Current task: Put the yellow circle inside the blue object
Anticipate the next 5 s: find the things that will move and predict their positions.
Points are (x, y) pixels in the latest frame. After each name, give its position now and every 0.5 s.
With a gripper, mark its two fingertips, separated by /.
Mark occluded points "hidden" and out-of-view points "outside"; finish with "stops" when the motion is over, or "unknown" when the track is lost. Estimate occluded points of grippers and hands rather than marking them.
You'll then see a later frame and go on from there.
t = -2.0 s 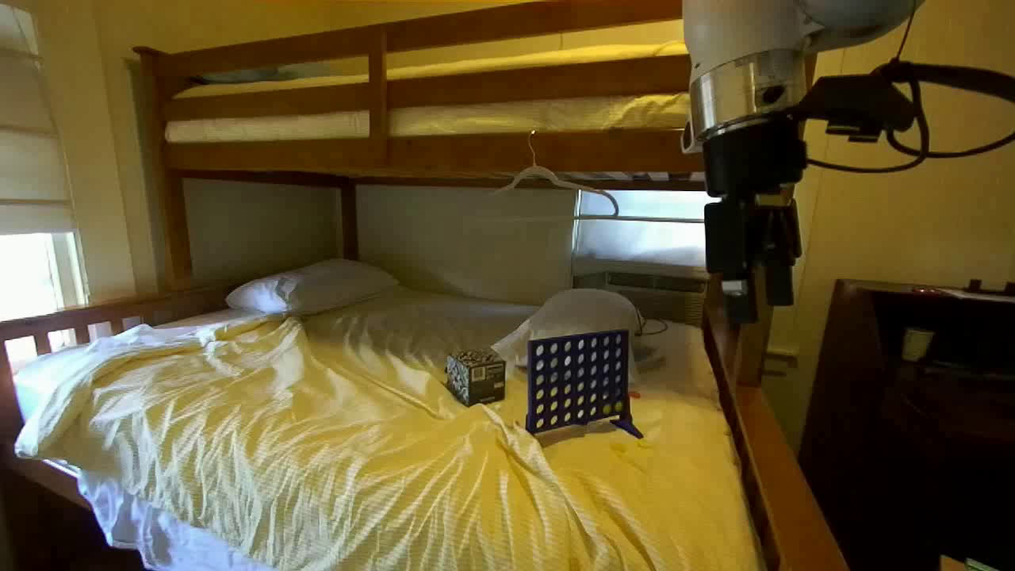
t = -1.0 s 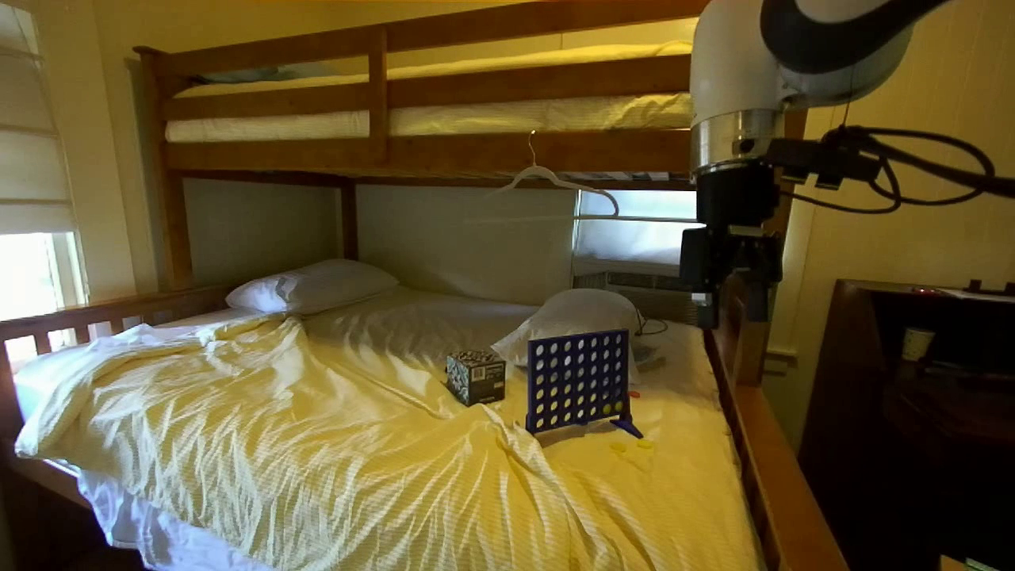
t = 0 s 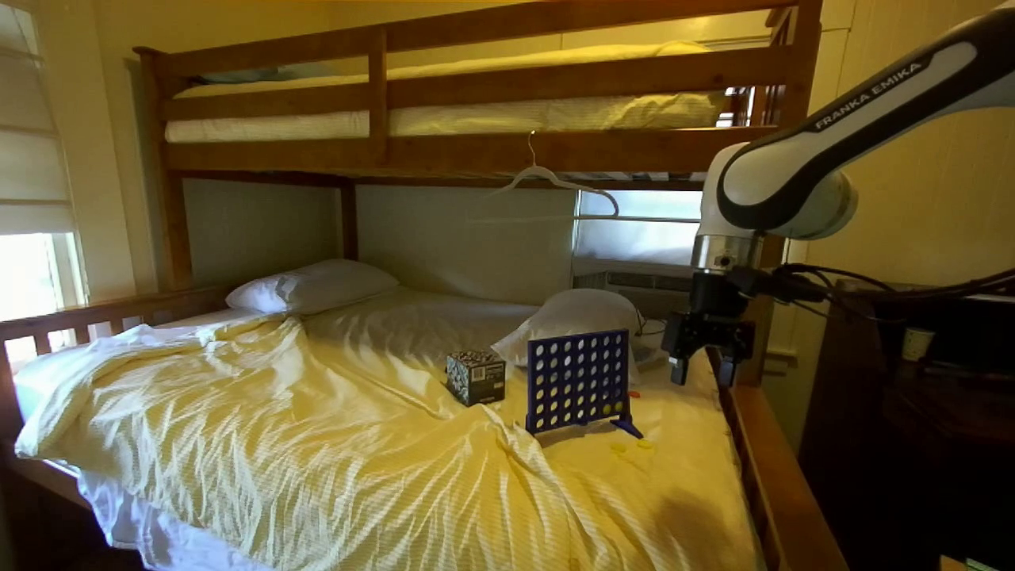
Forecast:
gripper: (723, 384)/(680, 383) (720, 386)/(675, 385) (695, 387)/(651, 391) (685, 390)/(642, 403) (673, 410)/(632, 426) (670, 414)/(630, 430) (665, 423)/(627, 441) (648, 427)/(612, 446) (638, 431)/(603, 450) (631, 434)/(600, 453) (625, 438)/(599, 453)

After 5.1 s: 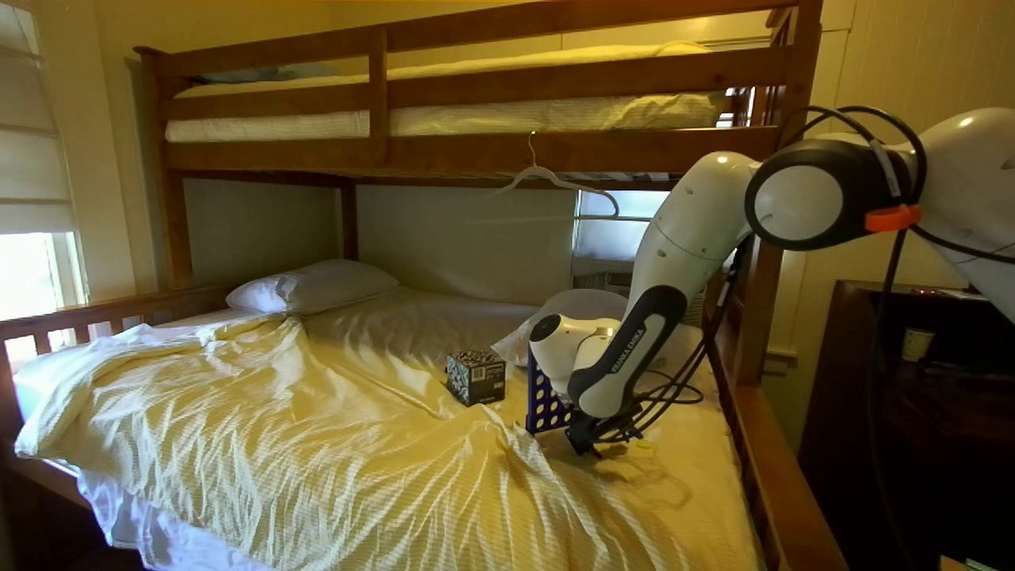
yellow disc: (619, 447) (619, 447) (619, 447) (619, 449) (620, 450) (620, 450) (618, 450) (614, 450) (612, 450) (626, 445) (639, 441)
gripper: (624, 438)/(600, 454) (626, 439)/(602, 455) (618, 447)/(612, 452) (620, 445)/(611, 452) (620, 445)/(614, 449) (628, 439)/(611, 451) (623, 441)/(609, 451) (618, 442)/(607, 450) (610, 446)/(607, 448) (616, 441)/(613, 443) (639, 439)/(636, 440)

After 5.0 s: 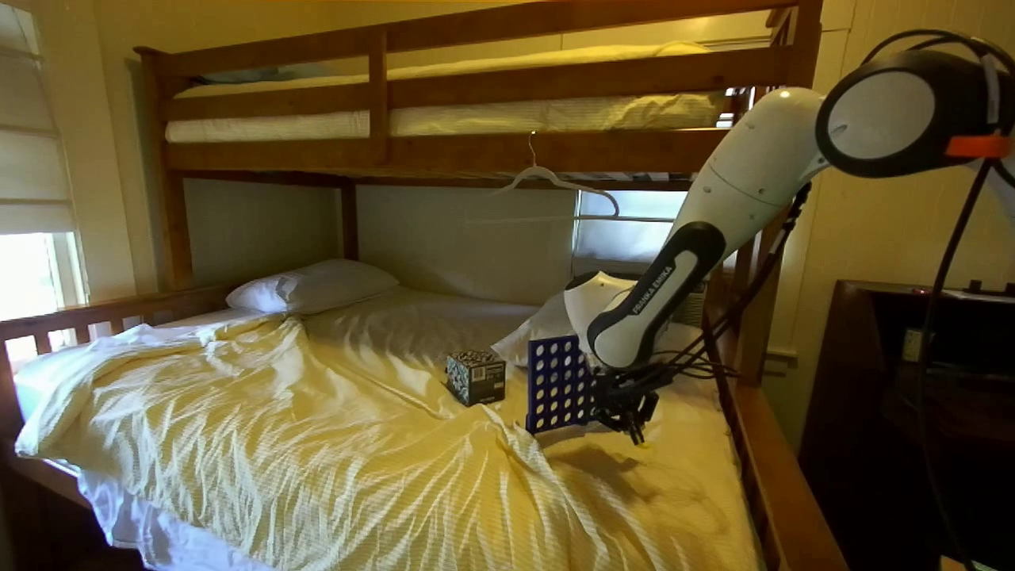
yellow disc: (639, 441) (647, 421) (645, 404) (641, 387) (636, 370) (618, 349) (603, 329) (598, 323) stops
gripper: (639, 439)/(636, 440) (651, 421)/(647, 421) (640, 396)/(636, 396) (639, 375)/(636, 374) (639, 370)/(635, 369) (622, 348)/(619, 346) (606, 330)/(603, 328) (602, 327)/(600, 325) (610, 324)/(607, 322) (615, 323)/(612, 321) (606, 319)/(603, 318)

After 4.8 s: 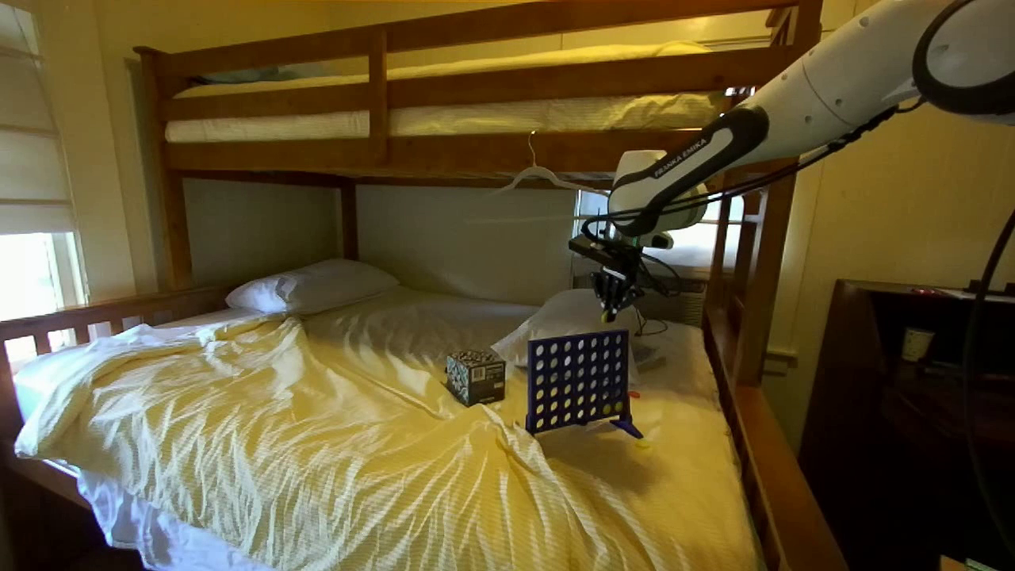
yellow disc: (606, 317) (596, 319) (597, 324) (598, 327) (597, 327) (596, 327) (596, 329) (596, 342) (596, 377) (593, 411) (593, 411)
gripper: (611, 320)/(608, 319) (601, 321)/(598, 319) (600, 327)/(597, 325) (600, 330)/(598, 329) (600, 330)/(597, 329) (599, 329)/(597, 328) (600, 331)/(597, 330) (599, 331)/(596, 329) (601, 332)/(593, 328) (609, 333)/(585, 322) (611, 331)/(582, 317)

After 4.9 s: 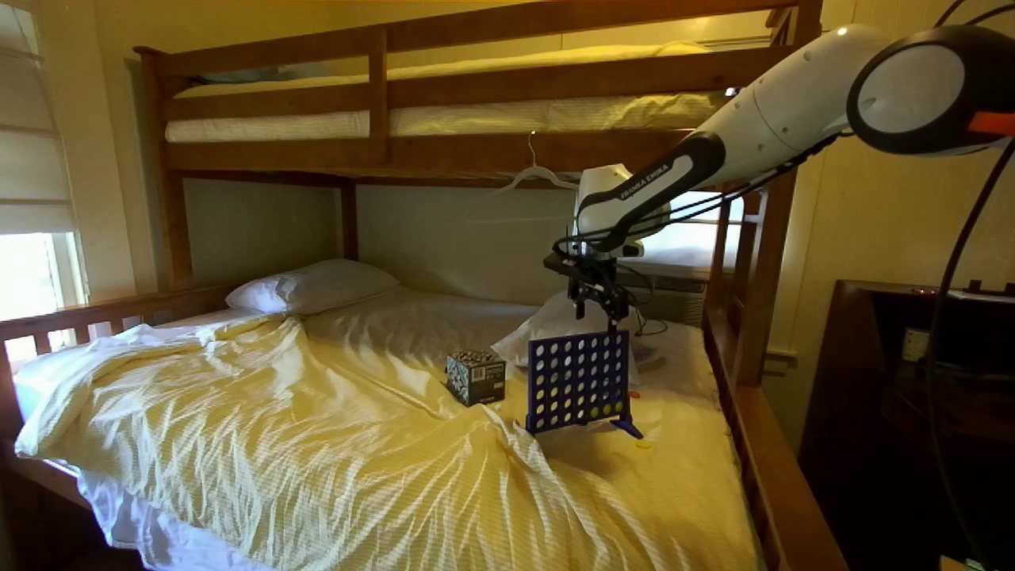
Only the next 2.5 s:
gripper: (611, 332)/(582, 318) (616, 328)/(583, 316) (638, 325)/(597, 320) (645, 327)/(605, 329) (651, 334)/(616, 340) (655, 340)/(621, 346)

